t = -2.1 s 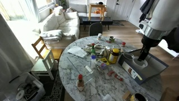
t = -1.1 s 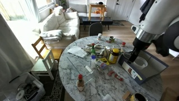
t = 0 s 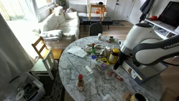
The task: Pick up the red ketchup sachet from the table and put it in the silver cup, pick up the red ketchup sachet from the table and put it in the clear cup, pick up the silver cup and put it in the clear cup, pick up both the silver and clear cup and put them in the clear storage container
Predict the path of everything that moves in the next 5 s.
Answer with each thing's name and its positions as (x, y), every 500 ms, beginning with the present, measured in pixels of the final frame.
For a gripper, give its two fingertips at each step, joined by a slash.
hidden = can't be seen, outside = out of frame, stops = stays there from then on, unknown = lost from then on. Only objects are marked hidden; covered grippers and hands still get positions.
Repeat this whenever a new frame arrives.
red ketchup sachet: (111, 73) (111, 73) (111, 73) (111, 73) (111, 72) (111, 71) (113, 69) (123, 61) (134, 52) (132, 52) (129, 54)
gripper: (119, 63)/(115, 69) (120, 68)/(117, 74) (119, 69)/(116, 74) (116, 69)/(113, 73) (114, 71)/(114, 71) (113, 71)/(113, 71) (115, 69)/(115, 69) (126, 62)/(126, 62) (139, 52)/(139, 52) (136, 53)/(136, 53) (133, 53)/(132, 53)

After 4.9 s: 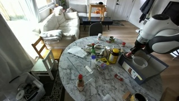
red ketchup sachet: (119, 77) (119, 77) (119, 77) (119, 77) (119, 77) (119, 77) (119, 77) (119, 75) (121, 71) (130, 65) (145, 58)
gripper: (133, 53)/(133, 54) (131, 50)/(127, 53) (122, 59)/(117, 64) (122, 67)/(119, 73) (121, 72)/(117, 78) (118, 72)/(115, 77) (116, 73)/(115, 77) (115, 74)/(115, 74) (115, 71)/(115, 71) (127, 60)/(127, 60) (142, 54)/(142, 54)

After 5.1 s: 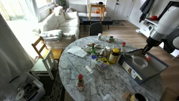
red ketchup sachet: (147, 57) (147, 61) hidden hidden hidden hidden hidden hidden hidden hidden hidden
silver cup: (127, 59) (127, 59) (127, 59) (127, 59) (127, 59) (127, 59) (127, 59) (127, 59) (127, 58) (130, 51) (137, 47)
gripper: (143, 54)/(143, 54) (146, 55)/(145, 56) (144, 53)/(141, 56) (143, 52)/(138, 56) (144, 48)/(137, 53) (139, 50)/(133, 54) (135, 53)/(131, 56) (133, 55)/(131, 56) (132, 54)/(132, 55) (136, 47)/(135, 47) (144, 41)/(144, 41)

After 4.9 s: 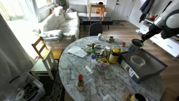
silver cup: (135, 46) (144, 49) (143, 55) (139, 59) (137, 62) (138, 62) (138, 62) (138, 62) (139, 61) (140, 59) (138, 53)
clear plastic cup: (137, 63) (137, 63) (137, 63) (137, 63) (137, 63) (138, 62) (138, 62) (138, 62) (139, 61) (140, 60) (137, 54)
gripper: (141, 42)/(141, 42) (151, 43)/(151, 43) (150, 50)/(150, 50) (145, 55)/(144, 55) (141, 58)/(141, 58) (142, 57)/(138, 59) (142, 55)/(137, 58) (146, 55)/(141, 58) (143, 59)/(141, 60) (143, 58)/(143, 58) (146, 49)/(146, 49)

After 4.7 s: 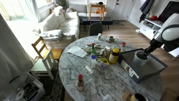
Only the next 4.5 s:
silver cup: (141, 59) (134, 49) (118, 46) (106, 48) (99, 49) (90, 52) (87, 58) (86, 62) (85, 66) (84, 67)
clear plastic cup: (141, 59) (134, 50) (117, 47) (105, 49) (98, 50) (90, 53) (86, 59) (85, 63) (84, 66) (84, 67)
gripper: (145, 56)/(145, 56) (142, 43)/(142, 43) (120, 40)/(120, 40) (109, 42)/(109, 42) (104, 43)/(103, 43) (92, 47)/(92, 47) (91, 53)/(91, 53) (89, 58)/(89, 58) (89, 61)/(89, 61) (89, 57)/(86, 59)

